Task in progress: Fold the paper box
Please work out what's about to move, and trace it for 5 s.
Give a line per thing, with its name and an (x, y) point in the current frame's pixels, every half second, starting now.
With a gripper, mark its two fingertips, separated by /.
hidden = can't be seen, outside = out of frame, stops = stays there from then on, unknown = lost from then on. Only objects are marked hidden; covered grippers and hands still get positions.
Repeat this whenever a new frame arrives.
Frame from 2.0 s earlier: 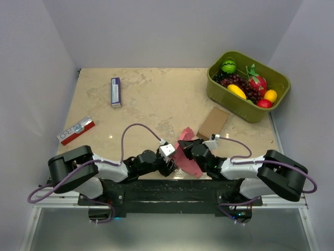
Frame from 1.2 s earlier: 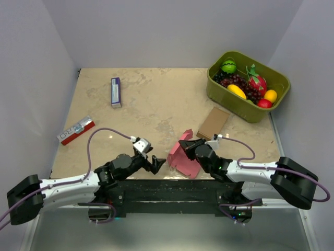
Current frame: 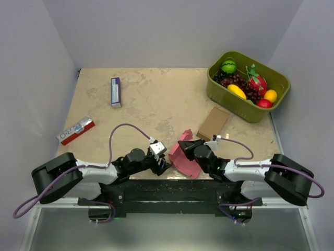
robot's left gripper: (165, 155)/(171, 164) (168, 153)/(174, 162) (167, 153)/(175, 160) (167, 153)/(176, 161) (168, 154)/(177, 161) (168, 153)/(178, 161) (170, 151)/(182, 159) (171, 151)/(181, 156) (175, 152)/(179, 154) (173, 149)/(177, 152) (167, 147)/(170, 150)
robot's right gripper: (179, 142)/(179, 142) (179, 142)/(179, 142) (179, 143)/(179, 143) (182, 144)/(182, 144) (184, 145)/(184, 145) (184, 145)/(184, 145) (184, 145)/(184, 145) (185, 146)/(185, 146) (186, 146)/(186, 146) (188, 146)/(191, 150) (190, 139)/(203, 143)

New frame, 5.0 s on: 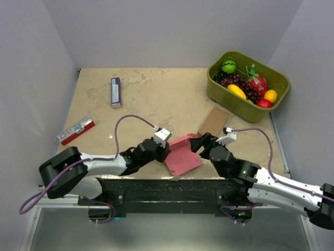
pink paper box: (183, 154) (180, 163) (180, 166) (177, 172) (176, 174) (167, 175) (160, 175) (158, 172) (157, 169) (159, 173) (161, 175)
robot's left gripper: (167, 147)/(170, 150) (167, 154)/(169, 157) (168, 157)/(170, 160) (166, 162)/(168, 165) (165, 163)/(167, 166) (162, 155)/(165, 160) (159, 148)/(165, 158) (150, 137)/(160, 150) (149, 142)/(157, 150) (153, 146)/(158, 153) (147, 147)/(156, 154)
robot's right gripper: (190, 139)/(203, 143) (191, 147)/(207, 146) (187, 147)/(201, 142) (174, 162)/(183, 152) (175, 159)/(178, 156) (174, 158)/(175, 157) (176, 158)/(176, 158) (176, 158)/(176, 158) (176, 157)/(176, 157) (176, 158)/(176, 158) (173, 159)/(173, 159)

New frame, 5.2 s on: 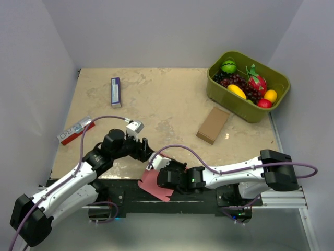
pink paper box: (162, 176) (162, 176) (162, 176) (163, 170) (165, 161) (167, 160) (169, 161) (171, 162) (181, 163) (182, 159) (178, 153)
robot's left gripper: (145, 146)/(155, 152) (153, 151)/(161, 158) (157, 154)/(159, 155) (155, 149)/(155, 149) (154, 142)/(155, 142) (155, 143)/(155, 143) (157, 146)/(157, 146) (157, 147)/(158, 147) (157, 148)/(165, 152) (152, 149)/(165, 157) (143, 145)/(156, 152)
robot's right gripper: (172, 159)/(172, 159) (172, 159)/(172, 159) (172, 160)/(172, 158) (168, 159)/(180, 149) (164, 145)/(177, 147) (162, 139)/(169, 146) (166, 139)/(171, 146) (169, 142)/(172, 147) (174, 148)/(175, 149) (174, 146)/(174, 147) (168, 141)/(168, 141)

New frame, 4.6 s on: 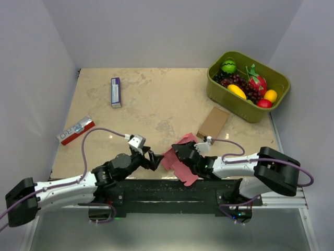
pink paper box: (182, 158) (177, 152) (177, 153) (178, 154) (178, 154) stops
robot's left gripper: (150, 147)/(163, 155) (144, 145)/(157, 152) (140, 145)/(153, 152) (144, 155)/(155, 160) (155, 159)/(162, 165) (159, 154)/(165, 159) (158, 151)/(166, 157) (158, 149)/(168, 155) (158, 148)/(170, 154) (159, 148)/(171, 154) (160, 147)/(171, 151)
robot's right gripper: (173, 145)/(174, 146) (168, 141)/(168, 141) (171, 142)/(171, 142) stops

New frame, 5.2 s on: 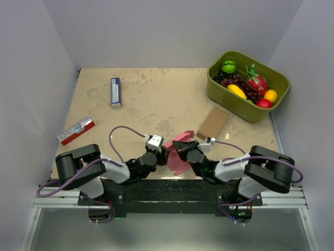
pink paper box: (181, 153) (181, 155) (181, 154) (180, 156) (179, 166) (176, 176) (171, 167) stops
robot's left gripper: (161, 146)/(169, 149) (163, 145)/(166, 146) (162, 145)/(165, 146) (163, 147)/(166, 148) (166, 154)/(168, 156) (166, 166)/(168, 168) (161, 153)/(164, 155) (159, 153)/(162, 155) (161, 155)/(163, 156) (160, 154)/(162, 156) (159, 152)/(161, 153)
robot's right gripper: (173, 142)/(173, 142) (173, 143)/(173, 143) (173, 142)/(173, 143) (176, 139)/(180, 145) (184, 138)/(197, 137) (173, 165)/(182, 157) (181, 163)/(194, 157) (186, 160)/(202, 157) (186, 158)/(193, 156) (187, 157)/(187, 157) (186, 156)/(187, 156)

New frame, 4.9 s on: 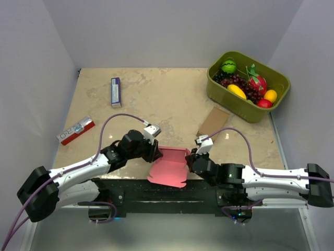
pink paper box: (170, 165) (168, 163) (168, 158) (170, 156) (171, 158) (170, 161) (170, 161) (164, 155) (160, 153) stops
robot's left gripper: (159, 152)/(161, 154) (156, 148)/(159, 150) (154, 146)/(159, 149) (153, 143)/(161, 149) (148, 141)/(158, 146) (155, 139)/(164, 145) (161, 142)/(161, 143) (151, 138)/(151, 138) (144, 138)/(144, 138) stops
robot's right gripper: (187, 156)/(187, 156) (185, 154)/(185, 154) (185, 154)/(185, 154) (188, 154)/(188, 154) (189, 156)/(189, 156) (187, 157)/(187, 157) (186, 157)/(187, 157) (179, 153)/(193, 152) (151, 146)/(160, 150) (149, 134)/(156, 141) (153, 132)/(159, 139)

